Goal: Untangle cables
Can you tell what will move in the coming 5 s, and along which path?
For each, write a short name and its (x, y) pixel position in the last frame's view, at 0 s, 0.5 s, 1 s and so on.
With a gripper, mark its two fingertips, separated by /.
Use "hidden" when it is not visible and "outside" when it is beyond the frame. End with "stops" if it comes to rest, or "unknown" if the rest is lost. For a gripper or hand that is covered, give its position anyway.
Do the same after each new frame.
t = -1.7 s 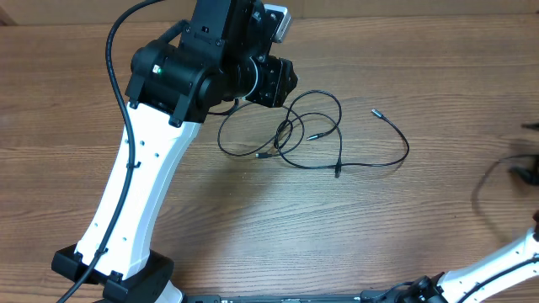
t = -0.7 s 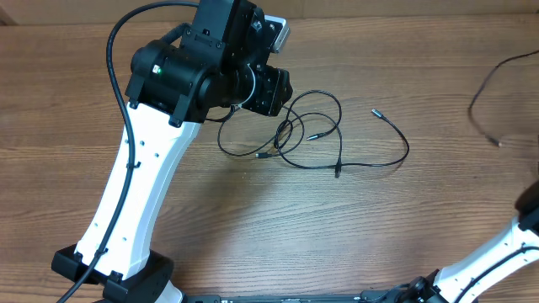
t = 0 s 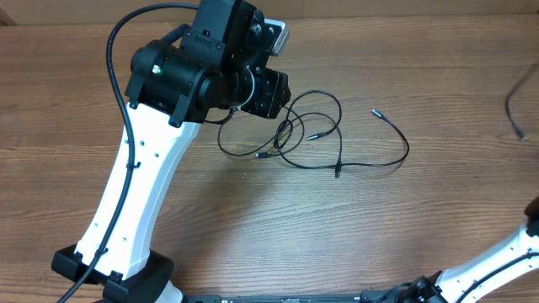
thin black cable: (531, 97) (527, 107) (523, 118) (520, 129) (520, 130) (521, 130) (522, 131) (522, 131) hidden (522, 131) (522, 131)
robot's left gripper: (267, 91)/(288, 97) (266, 93)/(288, 99) (270, 84)/(292, 89) (269, 84)/(292, 89) (272, 80)/(291, 85) (251, 77)/(271, 83) (250, 88)/(268, 94) (234, 104)/(249, 109) (209, 143)/(228, 147) (215, 138)/(260, 145) (224, 139)/(267, 144)
robot's right gripper: outside outside outside (502, 72)/(500, 106) (428, 75)/(439, 89) (396, 80)/(425, 86) (408, 59)/(457, 65) (410, 77)/(469, 86) (400, 126)/(454, 137) (363, 133)/(404, 142) (358, 136)/(383, 161)

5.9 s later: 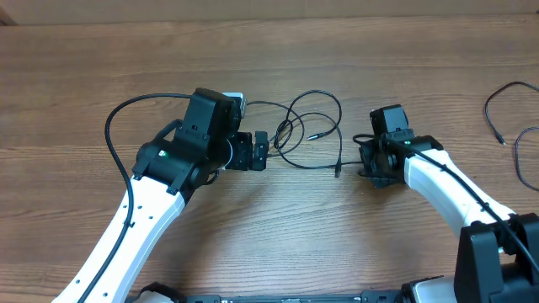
black cable with black USB plug: (281, 135) (281, 134) (282, 132) (287, 130) (288, 131) (289, 132) (287, 131) (278, 134) (268, 139) (249, 146) (245, 146)
black cable with silver plugs: (339, 133) (339, 104) (343, 82) (354, 86) (351, 87) (349, 99) (338, 120) (343, 123) (362, 112) (318, 155) (305, 166)
robot's left gripper: (224, 143)/(266, 146) (223, 144)/(266, 146) (226, 135)/(269, 137) (237, 134)/(277, 135) (264, 145)/(278, 145) (259, 143)/(294, 146) (250, 109)/(290, 121) (229, 118)/(271, 130) (207, 106)/(253, 117) (201, 105)/(246, 113) (202, 100)/(247, 106)
robot's right gripper: (369, 164)/(370, 166) (343, 99)/(343, 99) (368, 14)/(368, 14) outside outside (390, 6)/(390, 6) (377, 16)/(377, 16) (401, 16)/(402, 16) outside outside (461, 38)/(496, 57)

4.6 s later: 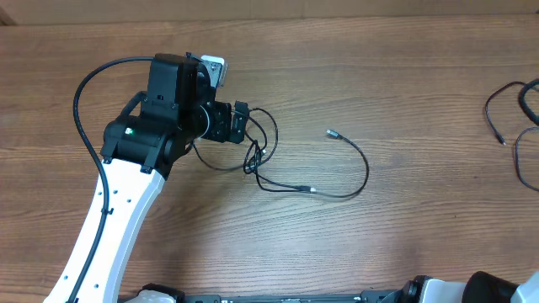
black cable with black USB plug: (245, 147) (245, 146) (237, 137) (232, 129) (225, 116) (228, 119) (225, 118) (220, 109) (214, 110) stops
black cable with silver plugs: (306, 167) (305, 166) (305, 159) (302, 157) (301, 155) (299, 157) (296, 157) (295, 156) (293, 157) (293, 157) (298, 155)
robot's left gripper: (203, 105)/(247, 114) (201, 94)/(247, 100) (197, 76)/(246, 81) (189, 68)/(240, 68) (180, 57)/(230, 48) (187, 59)/(236, 51) (187, 60)/(237, 52) (179, 44)/(229, 33) (171, 43)/(221, 31) (168, 44)/(218, 31) (163, 46)/(215, 32)
robot's right gripper: outside (439, 49)/(472, 64) (339, 112)/(365, 112) (286, 150)/(304, 139) (271, 143)/(290, 140) (251, 138)/(273, 143) (237, 158)/(253, 162) (237, 154)/(253, 158) (241, 152)/(254, 155) (237, 154)/(251, 157) (240, 159)/(240, 159)

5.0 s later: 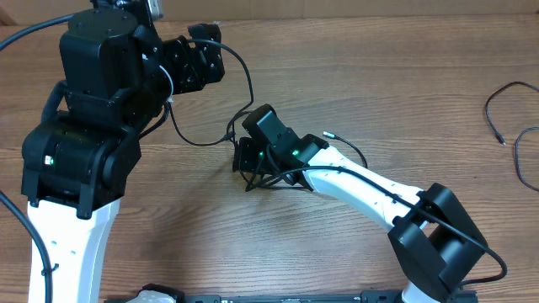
black cable with black USB plug: (212, 105) (238, 114) (262, 118) (282, 114) (291, 118) (281, 145) (277, 163) (283, 164) (287, 157) (299, 119) (320, 56)
black cable with silver plugs: (296, 157) (313, 136) (335, 123) (360, 118) (361, 121) (347, 164) (337, 194) (337, 194) (338, 187) (339, 164) (339, 126)
robot's left gripper: (164, 45)/(215, 32) (147, 58)/(199, 41) (171, 75)/(216, 59) (180, 89)/(223, 75) (187, 106)/(227, 93) (195, 116)/(236, 106) (226, 125)/(263, 118) (241, 122)/(279, 116) (235, 127)/(274, 122) (236, 127)/(275, 123) (261, 127)/(302, 135)
robot's right gripper: (240, 159)/(240, 159) (280, 125)/(280, 125) (329, 96)/(329, 96) (370, 83)/(370, 83) (403, 62)/(403, 62) (418, 68)/(418, 68) (339, 119)/(364, 115) (286, 175)/(293, 160) (286, 156)/(286, 156) (310, 74)/(310, 74) (330, 6)/(330, 6)

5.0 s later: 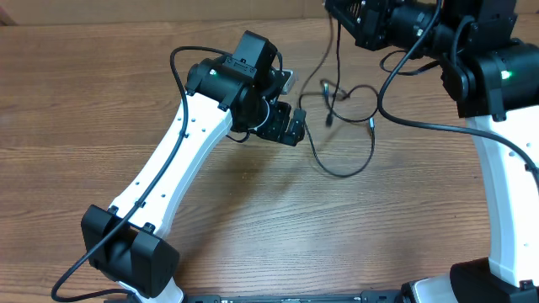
black cable with black USB plug: (321, 52) (307, 67) (313, 66) (362, 42) (348, 50) (326, 66) (322, 66) (323, 64) (330, 61) (329, 55) (324, 53)
black cable with silver plugs: (339, 124) (332, 156) (334, 157) (350, 125) (354, 125) (349, 132) (342, 145) (341, 159) (340, 160) (334, 139) (335, 141)
robot's left gripper: (261, 127)/(301, 134) (259, 123)/(300, 132) (257, 126)/(297, 134) (258, 126)/(298, 134) (258, 127)/(297, 134) (269, 101)/(308, 111) (274, 111)/(308, 121) (284, 115)/(317, 126) (292, 114)/(324, 126) stops
robot's right gripper: (330, 6)/(330, 6) outside outside outside outside outside outside outside outside outside outside

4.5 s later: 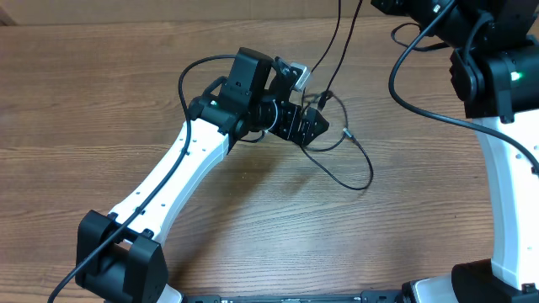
black cable with black USB plug: (329, 55) (324, 53) (320, 52) (327, 52) (383, 58) (439, 64) (480, 82) (499, 120) stops
black cable with silver plugs: (334, 139) (335, 141) (336, 142) (336, 145) (334, 148) (332, 151) (331, 153) (331, 153) (321, 159) (313, 157) (313, 157)
robot's left gripper: (295, 112)/(326, 125) (296, 113)/(326, 125) (299, 113)/(322, 125) (310, 119)/(311, 119) (306, 125)/(306, 125) (302, 130)/(302, 130) (300, 133)/(300, 134) (299, 136)/(299, 136) (292, 135)/(305, 139) (279, 148)/(293, 152) (250, 151)/(264, 153)
robot's right gripper: outside outside outside outside outside outside outside outside outside outside/(480, 8) (414, 18)/(442, 32)

